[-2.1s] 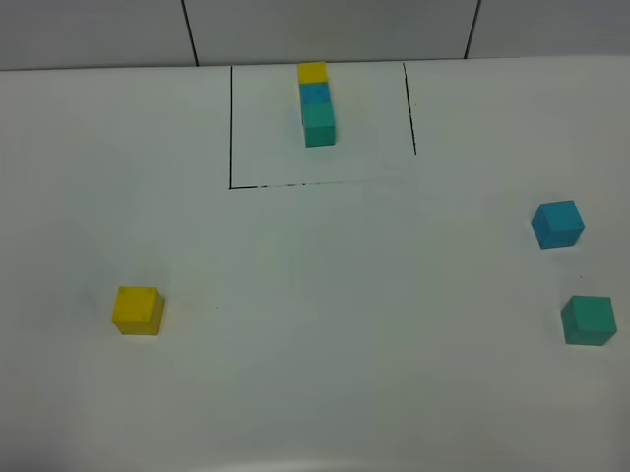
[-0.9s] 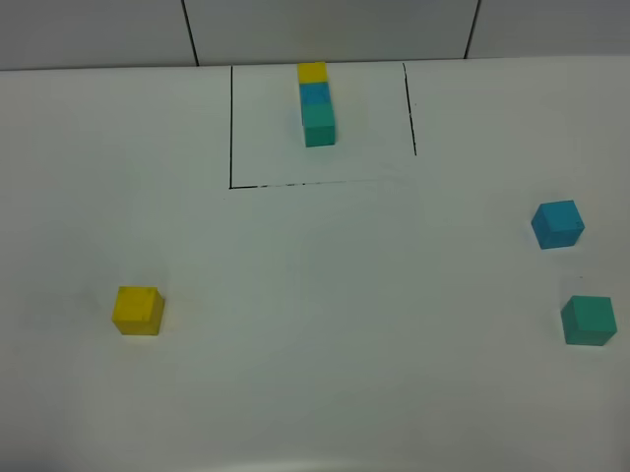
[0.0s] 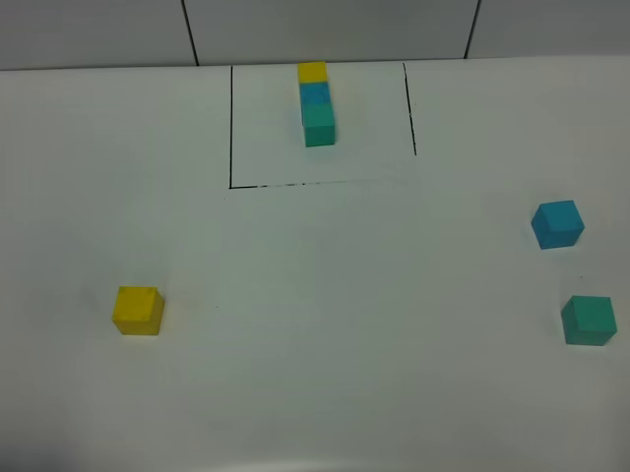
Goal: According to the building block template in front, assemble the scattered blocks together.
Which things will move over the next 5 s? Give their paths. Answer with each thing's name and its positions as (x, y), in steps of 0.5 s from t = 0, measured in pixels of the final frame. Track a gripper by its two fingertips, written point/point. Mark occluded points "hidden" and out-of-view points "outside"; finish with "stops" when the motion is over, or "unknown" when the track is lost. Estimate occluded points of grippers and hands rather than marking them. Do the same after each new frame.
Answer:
yellow cube: (139, 311) (139, 311) (139, 311) (139, 311) (139, 311) (139, 312) (139, 313) (206, 292) (272, 271) (331, 250) (351, 229)
left gripper: outside (24, 360)/(22, 332) (93, 346)/(87, 307) (141, 319)/(140, 283) (150, 315)/(153, 283) (150, 316)/(155, 289) (150, 318)/(157, 295) (216, 303)/(216, 276) (282, 289)/(274, 257) (338, 273)/(326, 238) (353, 259)/(350, 221)

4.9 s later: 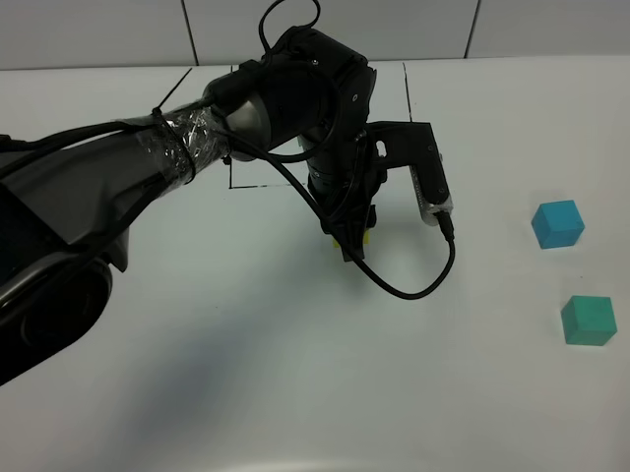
left gripper: (353, 257)/(349, 219) (352, 268)/(354, 228) (352, 270)/(354, 230) (352, 271)/(354, 230) (354, 276)/(354, 221) (353, 266)/(352, 210) (346, 220)/(335, 173) (233, 158)/(230, 115) (73, 139)/(75, 93) outside outside

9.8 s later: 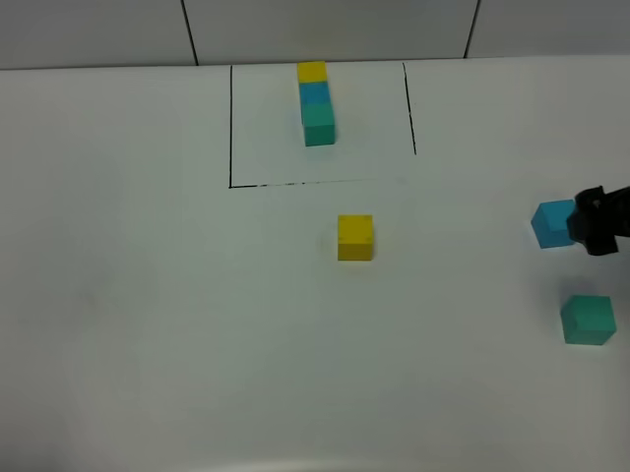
blue cube: (557, 224) (557, 224) (538, 226) (492, 230) (442, 227) (414, 235) (398, 239) (387, 240) stops
right gripper: (594, 254)/(574, 224) (550, 241)/(538, 211) (513, 238)/(508, 206) (486, 246)/(486, 215) (448, 246)/(448, 215) (419, 253)/(418, 223) (404, 256)/(403, 226) (393, 258)/(392, 227) (390, 259)/(390, 227) (395, 270)/(394, 223) (454, 257)/(444, 218)

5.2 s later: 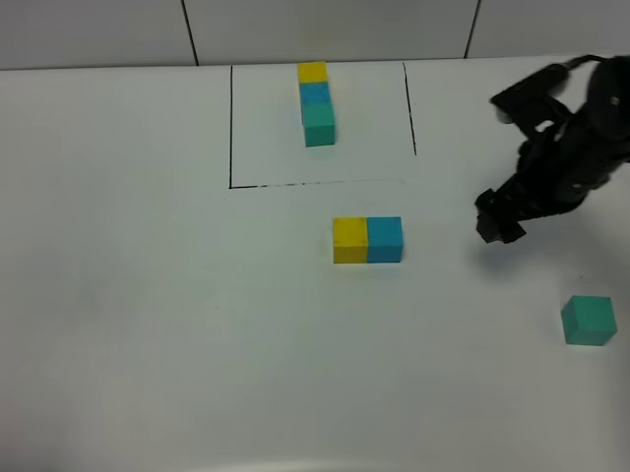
green cube: (589, 321) (589, 321) (586, 321) (541, 273) (466, 238) (446, 235) (432, 237) (424, 238) (416, 240) stops
right gripper: (502, 242)/(484, 216) (552, 314)/(549, 277) (568, 331)/(567, 302) (532, 296)/(545, 263) (471, 258)/(469, 226) (452, 255)/(449, 223) (439, 258)/(435, 225) (430, 259)/(426, 227) (420, 260)/(416, 228) (418, 264)/(413, 221) (451, 265)/(446, 215)

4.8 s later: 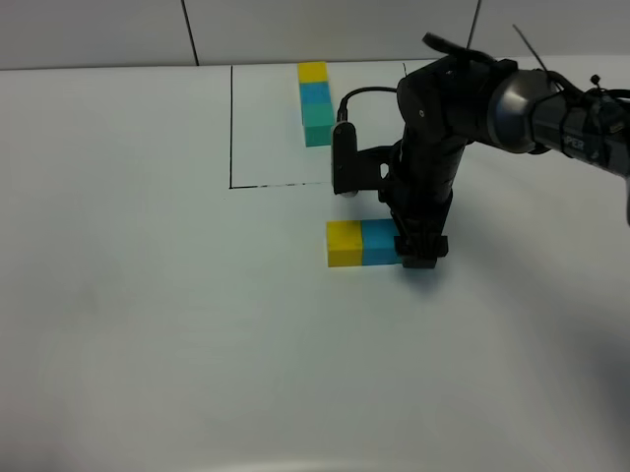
green cube: (413, 240) (413, 240) (413, 240) (413, 240) (413, 240) (413, 240) (400, 249) (387, 259) (373, 269) stops
right gripper: (418, 266)/(413, 213) (520, 262)/(514, 218) (605, 305)/(589, 265) (536, 293)/(524, 249) (467, 282)/(459, 233) (398, 270)/(394, 217) (381, 264)/(391, 227) (366, 259)/(391, 237) (351, 254)/(391, 248) (351, 255)/(394, 251) (345, 258)/(396, 254)

